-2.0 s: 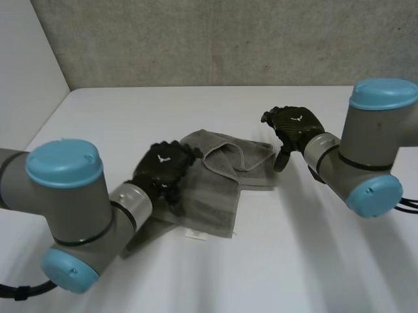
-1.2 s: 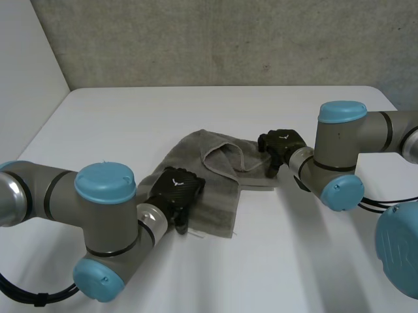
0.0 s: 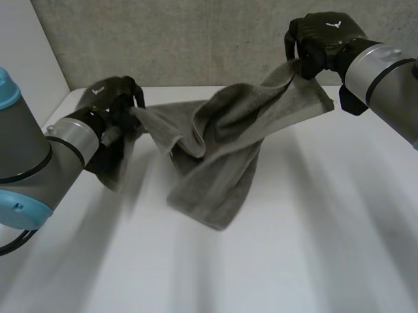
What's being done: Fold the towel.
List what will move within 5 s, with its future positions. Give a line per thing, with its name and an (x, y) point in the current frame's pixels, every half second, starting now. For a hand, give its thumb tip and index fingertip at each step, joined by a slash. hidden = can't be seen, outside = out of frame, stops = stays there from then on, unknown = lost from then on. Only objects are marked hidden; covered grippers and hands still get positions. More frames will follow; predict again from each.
gray towel: (210, 140) (222, 121) (216, 137) (209, 153) (205, 167) (209, 168) (207, 166) (199, 160) (219, 153) (199, 55) (198, 140)
left robot hand: (135, 125)/(142, 110) (135, 63)/(144, 43) (139, 117)/(153, 91) (143, 170)/(162, 139) (150, 214)/(172, 178) (163, 218)/(184, 182) (158, 202)/(175, 165) (131, 145)/(140, 106) (104, 112)/(113, 87) outside (101, 179)/(112, 158)
right robot hand: (306, 76)/(291, 60) (298, 40)/(287, 23) (294, 101)/(277, 80) (289, 162)/(266, 137) (285, 211)/(258, 184) (284, 214)/(256, 186) (289, 202)/(261, 173) (308, 140)/(286, 106) (313, 100)/(289, 72) outside (292, 200)/(266, 177)

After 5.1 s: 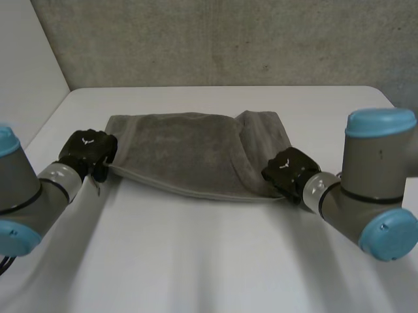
gray towel: (198, 156) (199, 160) (201, 160) (201, 160) (210, 140) (219, 165) (219, 171) (218, 169) (219, 170) (224, 173) (228, 176)
left robot hand: (101, 179)/(112, 158) (93, 176)/(104, 155) (93, 176)/(104, 155) (93, 176)/(103, 155) (74, 156)/(87, 130) (69, 185)/(95, 149) (91, 181)/(115, 136) (119, 165)/(137, 113) (130, 166)/(145, 109) (130, 178)/(144, 119) (129, 190)/(143, 130)
right robot hand: (292, 200)/(266, 177) (299, 215)/(274, 179) (297, 196)/(279, 166) (293, 199)/(281, 176) (349, 149)/(328, 115) (363, 182)/(329, 150) (351, 182)/(321, 146) (336, 168)/(312, 125) (309, 160)/(288, 117) (274, 155)/(252, 117) (239, 151)/(216, 117)

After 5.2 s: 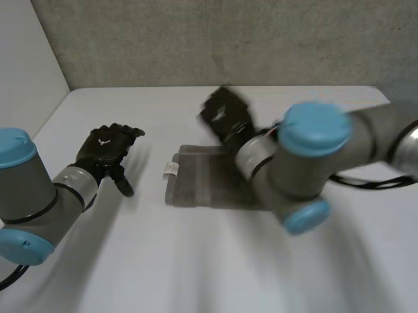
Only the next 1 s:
gray towel: (230, 177) (221, 180) (211, 183)
right robot hand: (225, 149)/(202, 117) (220, 161)/(196, 128) (214, 173)/(189, 138)

